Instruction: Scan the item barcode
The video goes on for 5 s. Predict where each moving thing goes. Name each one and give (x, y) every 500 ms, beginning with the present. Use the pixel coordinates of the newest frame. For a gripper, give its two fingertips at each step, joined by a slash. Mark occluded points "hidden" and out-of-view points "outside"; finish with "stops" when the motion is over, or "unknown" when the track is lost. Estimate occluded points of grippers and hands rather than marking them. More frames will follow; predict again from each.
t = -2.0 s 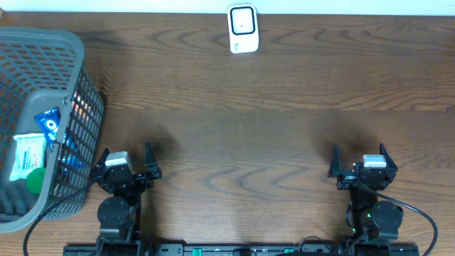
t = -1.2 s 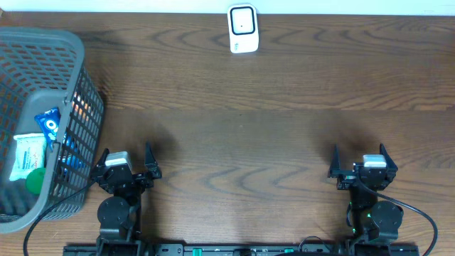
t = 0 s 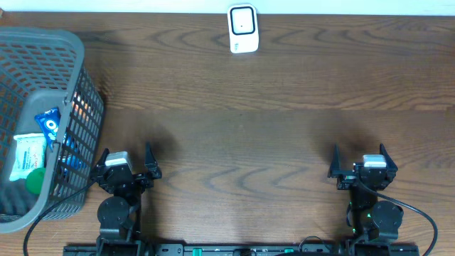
robot's left gripper: (109, 150)/(147, 143) (109, 149)/(146, 143) (112, 148)/(150, 144) (114, 146)/(153, 144) (117, 132)/(155, 129) (137, 121)/(173, 122) (121, 101)/(162, 101) (68, 97)/(113, 82) (12, 147)/(34, 106) (13, 189)/(25, 147) (31, 201)/(39, 163)

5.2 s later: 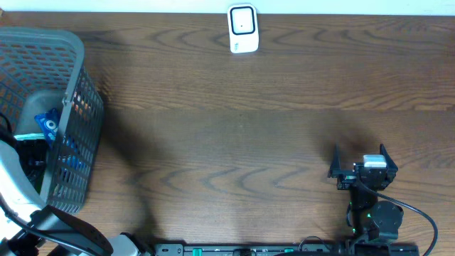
white jar with green lid: hidden hidden hidden hidden hidden (176, 91) (187, 111) stops
robot's left gripper: (31, 198)/(38, 161) (38, 200)/(46, 165) (44, 199)/(51, 169) (45, 194)/(50, 172) outside/(7, 47) (159, 93)/(174, 73) (183, 121)/(188, 103) (186, 123)/(195, 96) (49, 66)/(74, 23) outside/(24, 114) (40, 155)/(66, 130)

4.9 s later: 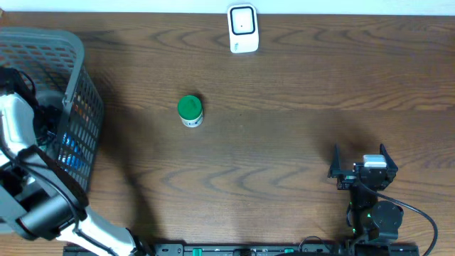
blue Oreo packet: (59, 139) (47, 127) (13, 104) (175, 48) (221, 102) (230, 114) stops
robot's left gripper: (34, 155)/(60, 129) (63, 147)/(68, 142) outside (179, 56)/(181, 56) (230, 108)/(232, 107) (221, 110)/(248, 95) (46, 59)/(88, 27) outside/(19, 107) (12, 150)/(51, 135) (24, 163)/(61, 151) (32, 161)/(34, 160)

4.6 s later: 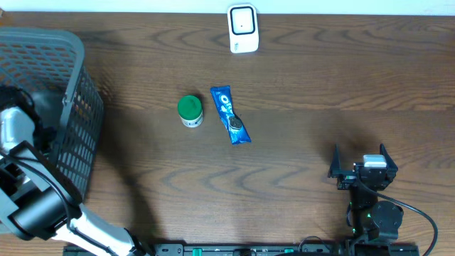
pale teal wipes pack: hidden hidden (32, 92) (70, 45) (142, 58) (215, 80) (263, 105) (266, 125) stops
robot's left gripper: (20, 166)/(56, 153) (32, 161)/(34, 160) (44, 107)/(46, 106) (81, 52)/(84, 51) (164, 65)/(166, 65) (210, 92)/(212, 92) (266, 116)/(268, 117) (255, 129)/(284, 136) (191, 48)/(233, 56) (23, 73)/(63, 47) (41, 94)/(72, 70)

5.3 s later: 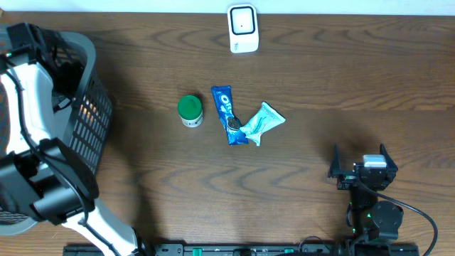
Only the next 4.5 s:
small orange and white pack: (90, 110) (92, 110) hidden hidden hidden (178, 66) (278, 107) (293, 132) stops
robot's left gripper: (61, 106)/(89, 84) (71, 114)/(98, 94) (82, 128)/(108, 108) (93, 120)/(96, 118) (45, 72)/(48, 69) (197, 85)/(201, 85) (272, 126)/(276, 127) (282, 145)/(288, 149) (274, 135)/(286, 146) (270, 125)/(286, 139)

